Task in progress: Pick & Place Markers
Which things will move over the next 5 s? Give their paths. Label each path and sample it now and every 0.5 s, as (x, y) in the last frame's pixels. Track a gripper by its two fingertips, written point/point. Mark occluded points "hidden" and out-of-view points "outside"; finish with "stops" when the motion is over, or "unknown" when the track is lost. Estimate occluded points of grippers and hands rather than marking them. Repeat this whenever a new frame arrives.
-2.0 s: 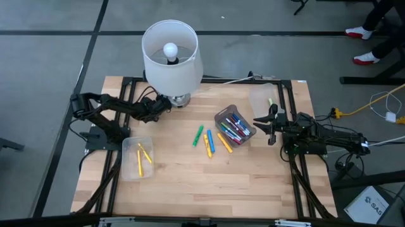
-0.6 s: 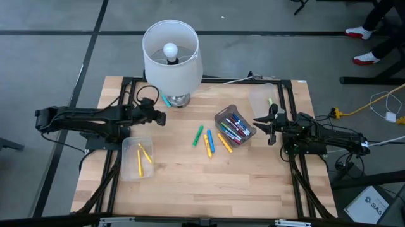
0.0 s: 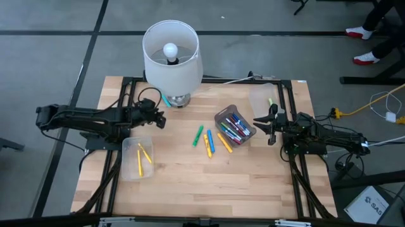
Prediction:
robot's left gripper: (159, 109)/(164, 112) (161, 113)/(165, 116) (162, 115)/(166, 119) (164, 121)/(168, 125) (166, 120)/(168, 125) (163, 115)/(164, 121) (163, 111)/(164, 117) (164, 123)/(165, 129) (154, 125)/(155, 131) (148, 119)/(151, 125) (146, 127)/(148, 133)
robot's right gripper: (253, 124)/(253, 120) (253, 123)/(254, 119) (256, 121)/(256, 118) (250, 127)/(249, 123) (215, 128)/(216, 124) (197, 129)/(198, 125) (196, 131)/(197, 127) (186, 129)/(187, 125) (173, 115)/(174, 112) (165, 113)/(168, 106) (166, 106)/(170, 99)

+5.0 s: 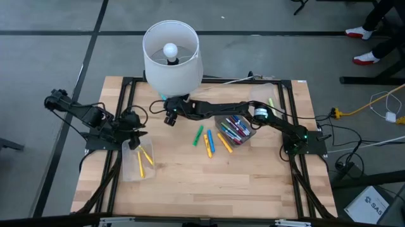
robot's left gripper: (146, 127)/(148, 133) (146, 126)/(148, 132) (147, 125)/(150, 130) (152, 121)/(155, 127) (162, 118)/(164, 124) (167, 114)/(168, 119) (167, 108)/(170, 113) (168, 107)/(171, 111) (168, 112)/(170, 117) (169, 112)/(171, 116) (166, 109)/(168, 112)
robot's right gripper: (166, 106)/(170, 99) (165, 111)/(168, 103) (169, 129)/(171, 121) (177, 137)/(177, 129) (192, 132)/(195, 124) (207, 137)/(209, 129) (209, 137)/(212, 129) stops

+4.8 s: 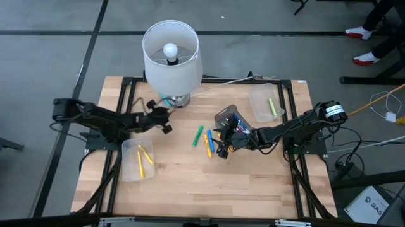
grey container with pens: (235, 126) (235, 126) (235, 126) (235, 126) (235, 126) (235, 126) (235, 126) (235, 126) (236, 123) (235, 120) (234, 118)
robot's left gripper: (170, 110)/(172, 113) (162, 102)/(164, 105) (166, 105)/(166, 106) (163, 104)/(163, 104) (169, 103)/(169, 103) (179, 125)/(179, 125) (189, 138)/(189, 139) (192, 149)/(191, 151) stops
robot's right gripper: (210, 137)/(213, 129) (209, 137)/(212, 129) (209, 137)/(212, 129) (210, 137)/(212, 129) (209, 137)/(212, 129) (210, 137)/(213, 130) (212, 145)/(216, 138) (220, 147)/(226, 141) (223, 144)/(228, 138) (222, 148)/(227, 142) (223, 150)/(226, 146)

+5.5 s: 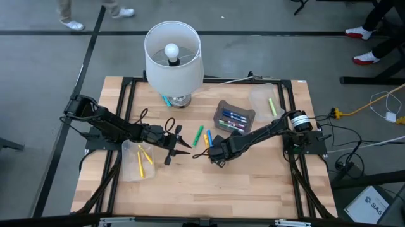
robot's right gripper: (223, 151)/(224, 149) (220, 147)/(221, 145) (216, 141)/(217, 138) (220, 127)/(221, 125) (231, 112)/(232, 110) (237, 99)/(238, 97) (254, 98)/(256, 97) (268, 101)/(270, 100) stops

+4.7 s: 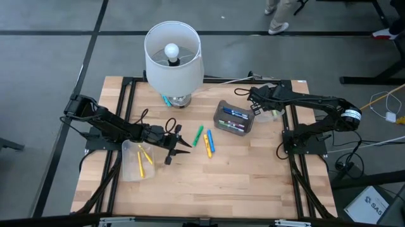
robot's right gripper: (266, 103)/(269, 102) (266, 103)/(269, 102) (264, 103)/(269, 102) (264, 102)/(269, 99) (246, 100)/(251, 97) (223, 112)/(227, 109) (207, 138)/(210, 133) (203, 153)/(205, 148) (206, 147)/(210, 142) (207, 147)/(211, 143) (206, 152)/(209, 148)

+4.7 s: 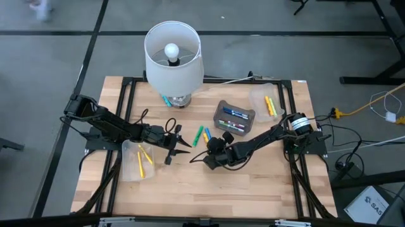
yellow marker: (209, 144) (207, 150) (207, 152) (207, 153) (213, 145) (218, 136) (220, 123) (228, 106) (242, 98) hidden hidden
blue marker: (211, 139) hidden hidden (224, 141) stops
robot's right gripper: (207, 148)/(211, 143) (206, 156)/(208, 151) (207, 156)/(208, 154) (207, 157)/(208, 154) (214, 148)/(215, 146) (220, 137)/(221, 135) (221, 125)/(222, 122) (227, 107)/(229, 105) (245, 98)/(247, 96) (258, 95)/(261, 93) (264, 96)/(266, 94)

